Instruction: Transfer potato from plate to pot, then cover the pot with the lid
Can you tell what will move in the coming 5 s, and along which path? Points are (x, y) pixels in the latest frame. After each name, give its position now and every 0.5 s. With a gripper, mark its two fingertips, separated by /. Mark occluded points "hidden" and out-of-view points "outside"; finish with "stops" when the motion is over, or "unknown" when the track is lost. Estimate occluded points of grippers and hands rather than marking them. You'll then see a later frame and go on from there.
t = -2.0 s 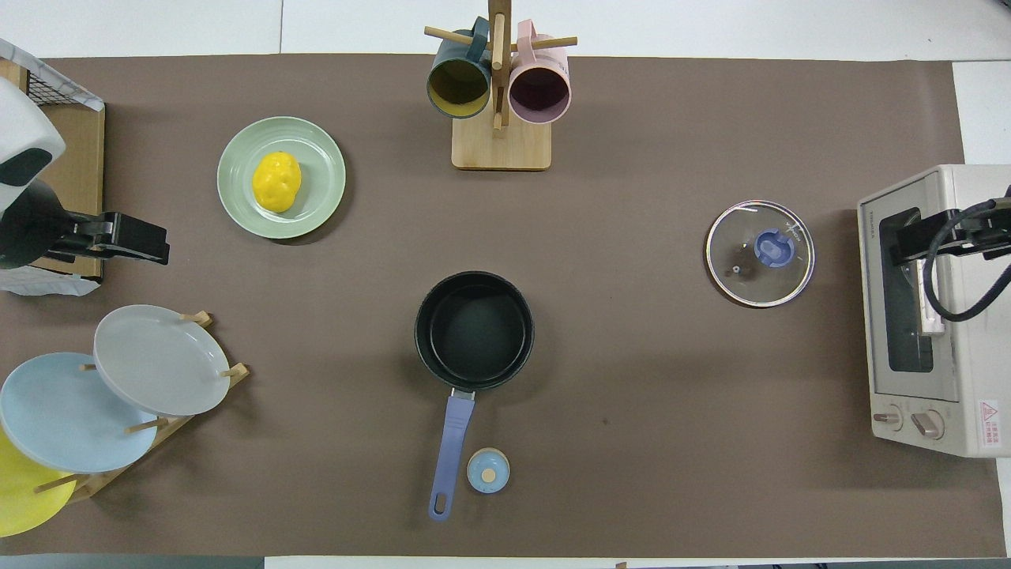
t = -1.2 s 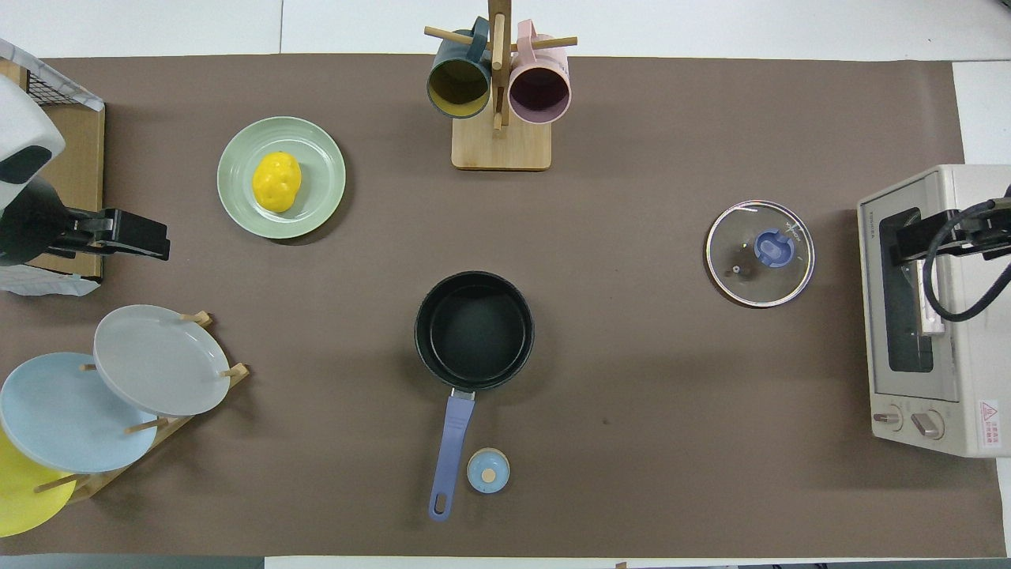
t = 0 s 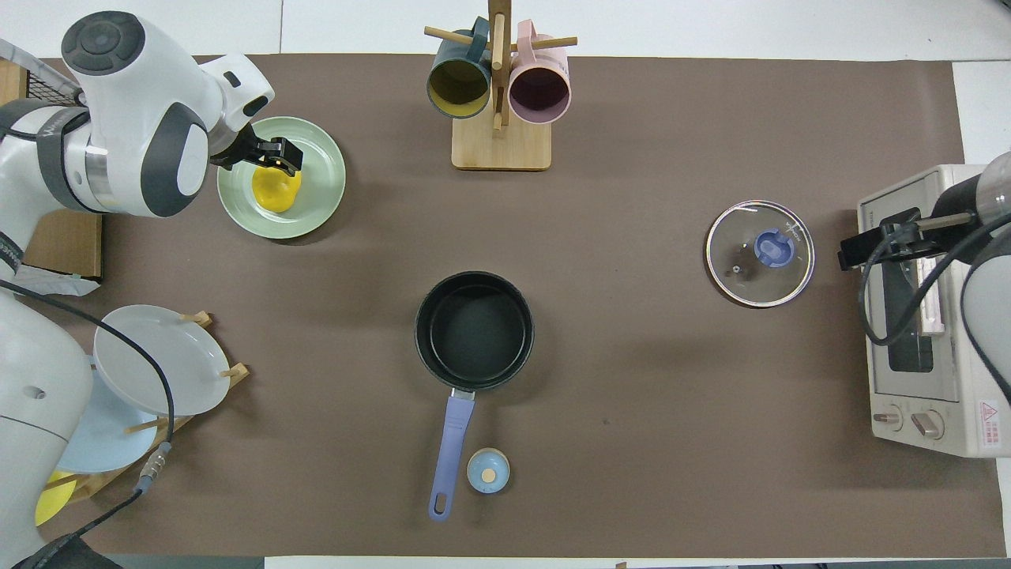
yellow potato: (276, 182) (276, 183) (275, 183) (273, 186) (325, 240) (452, 316) (478, 340) (477, 347) stops
glass lid with blue knob: (760, 253) (760, 253) (760, 253) (760, 253) (760, 253) (760, 253) (760, 253) (759, 253) (755, 254) (750, 250) (730, 255)
robot's left gripper: (287, 167)/(229, 162) (297, 169)/(241, 161) (296, 177)/(250, 170) (287, 167)/(248, 162) (345, 225)/(294, 223) (486, 318)/(443, 314) (499, 328)/(460, 324) (491, 339)/(453, 334) (496, 342)/(458, 338) (495, 332)/(440, 328) (374, 249)/(299, 247)
robot's right gripper: (923, 249)/(845, 260) (833, 236)/(767, 249) (803, 236)/(745, 249) (800, 239)/(747, 257) (799, 239)/(746, 257) (796, 240)/(747, 257) (795, 241)/(746, 258) (787, 244)/(749, 257) (783, 244)/(747, 257) (776, 233)/(734, 245) (794, 232)/(746, 246)

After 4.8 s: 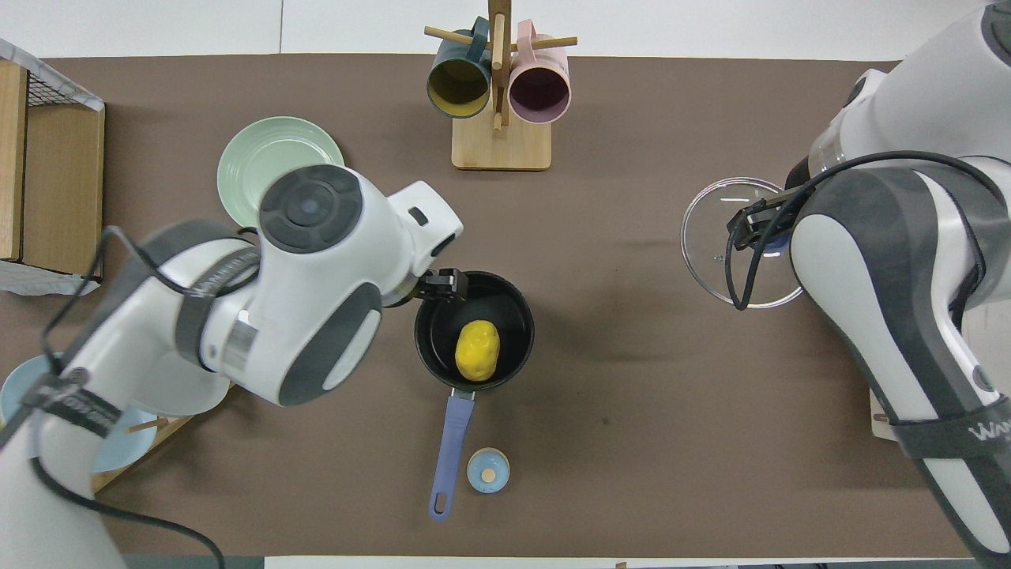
glass lid with blue knob: (746, 243) (705, 274) (546, 319) (497, 324) (481, 331) (475, 331) stops
robot's left gripper: (441, 289)/(375, 286) (217, 224)/(135, 221) (144, 276)/(55, 274) (149, 257)/(59, 254) (159, 254)/(71, 250) (163, 263)/(76, 260) (160, 263)/(72, 259) (157, 263)/(69, 259) (149, 261)/(59, 259) (139, 260)/(49, 258) (127, 259)/(36, 259)
robot's right gripper: (784, 228)/(738, 241) (750, 260)/(697, 272) (569, 313)/(517, 324) (521, 316)/(475, 324) (494, 345)/(450, 356) (494, 336)/(450, 346) (491, 334)/(448, 344) (492, 331)/(449, 342) stops

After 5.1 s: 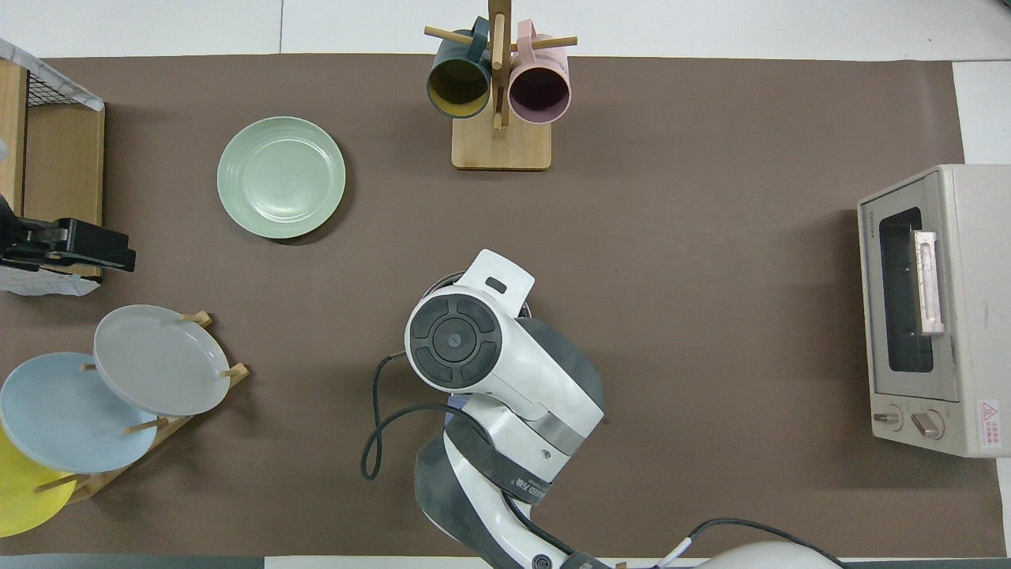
robot's left gripper: (124, 258)/(33, 259) (113, 258)/(22, 260) (112, 259)/(20, 260) (103, 259)/(12, 262) (103, 259)/(11, 262) (100, 259)/(8, 262) (99, 257)/(8, 261) (98, 251)/(6, 255) stops
robot's right gripper: (499, 324)/(441, 338) (515, 302)/(449, 315) (624, 276)/(547, 283) (815, 257)/(722, 260) (908, 263)/(813, 267) (952, 265)/(861, 267) (963, 269)/(873, 270) (977, 271)/(887, 269) (979, 277)/(890, 274) (963, 281)/(876, 279) (974, 275)/(884, 273)

